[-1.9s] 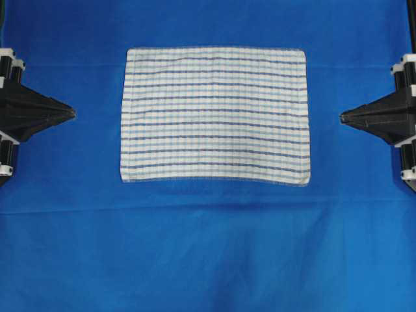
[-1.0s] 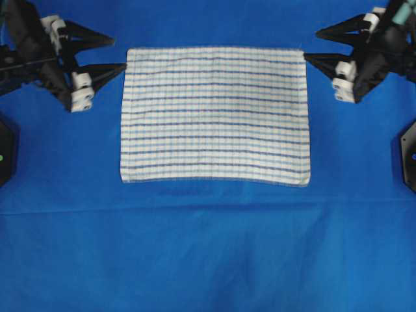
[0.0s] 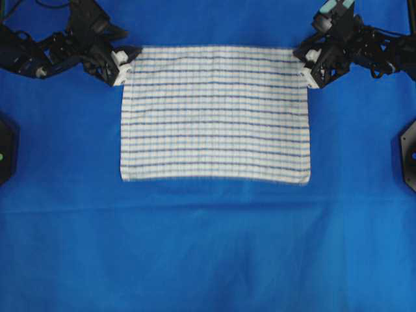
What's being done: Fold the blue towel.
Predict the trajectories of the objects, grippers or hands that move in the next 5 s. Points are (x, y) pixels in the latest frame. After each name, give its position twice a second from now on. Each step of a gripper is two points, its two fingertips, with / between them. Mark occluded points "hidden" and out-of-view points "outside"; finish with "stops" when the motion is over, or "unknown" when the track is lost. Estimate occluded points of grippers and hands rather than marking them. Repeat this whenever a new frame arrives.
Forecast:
blue-striped white towel: (215, 114) (215, 112) (215, 110) (216, 120) (215, 140) (215, 146) stops
robot's left gripper: (129, 37)/(142, 52) (138, 48)/(140, 50) (137, 34)/(139, 37) (140, 65)/(142, 69) (127, 123)/(128, 127) (126, 143)/(126, 147) (125, 146)/(125, 153) (123, 115)/(126, 148) (125, 103)/(131, 133) (126, 105)/(133, 132) (128, 114)/(129, 117)
robot's right gripper: (294, 58)/(307, 41) (296, 54)/(304, 45) (299, 40)/(307, 30) (303, 68)/(310, 57) (315, 129)/(318, 116) (316, 156)/(318, 142) (304, 164)/(308, 142) (301, 151)/(309, 117) (300, 127)/(313, 96) (294, 126)/(307, 97) (299, 123)/(303, 113)

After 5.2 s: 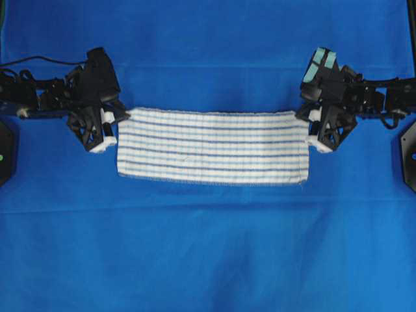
blue-striped white towel: (213, 148) (218, 107) (228, 106) (241, 95) (255, 94) (268, 102) (270, 108) (242, 112) (235, 111) (226, 116) (226, 116)
robot's left gripper: (128, 112)/(129, 116) (126, 95)/(127, 100) (139, 113)/(139, 118) (205, 159)/(205, 164) (253, 182)/(253, 188) (309, 191)/(309, 196) (273, 194)/(273, 199) (232, 194)/(232, 198) (224, 180)/(225, 212) (176, 140)/(177, 175) (121, 84)/(123, 122)
robot's right gripper: (297, 121)/(301, 110) (307, 93)/(312, 81) (307, 69)/(313, 57) (275, 18)/(282, 6) outside (289, 5)/outside (250, 20)/(256, 9) (216, 18)/(222, 6) (211, 28)/outside (231, 39)/(248, 2) (274, 75)/(287, 33)

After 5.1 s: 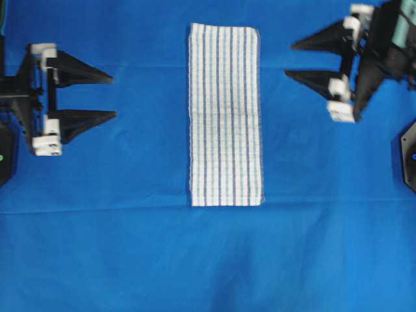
blue-striped white towel: (226, 116) (226, 116) (226, 116) (226, 116) (226, 116) (226, 115) (226, 109) (226, 93) (226, 103) (225, 119) (225, 133)
robot's left gripper: (109, 77)/(112, 115) (102, 69)/(106, 106) (144, 29)/(159, 64) (184, 21)/(203, 50) (192, 19)/(211, 45) (204, 28)/(206, 30) (204, 23)/(206, 26) outside (206, 4)/(208, 7) (204, 76)/(205, 80) (201, 143)/(201, 147)
robot's right gripper: (284, 85)/(295, 42) (287, 93)/(297, 50) (265, 48)/(282, 13) (250, 38)/(270, 8) (246, 43)/(266, 16) (251, 37)/(258, 26) (252, 32)/(260, 22) (258, 13)/(266, 2) (261, 21)/(269, 9) (264, 92)/(268, 79) (262, 141)/(264, 127)

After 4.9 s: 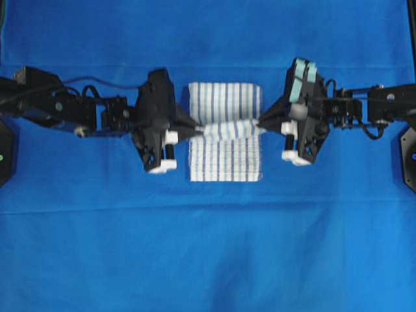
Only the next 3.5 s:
robot's left gripper: (201, 132)/(201, 136) (199, 153)/(199, 157) (197, 149)/(197, 166) (184, 139)/(183, 169) (136, 116)/(133, 152) (66, 99)/(64, 136) (55, 104)/(53, 139) (55, 104)/(54, 139)
robot's right gripper: (262, 133)/(264, 119) (261, 153)/(262, 139) (260, 163)/(264, 136) (257, 175)/(259, 138) (289, 154)/(289, 109) (353, 143)/(353, 96) (356, 147)/(356, 103) (356, 147)/(356, 103)

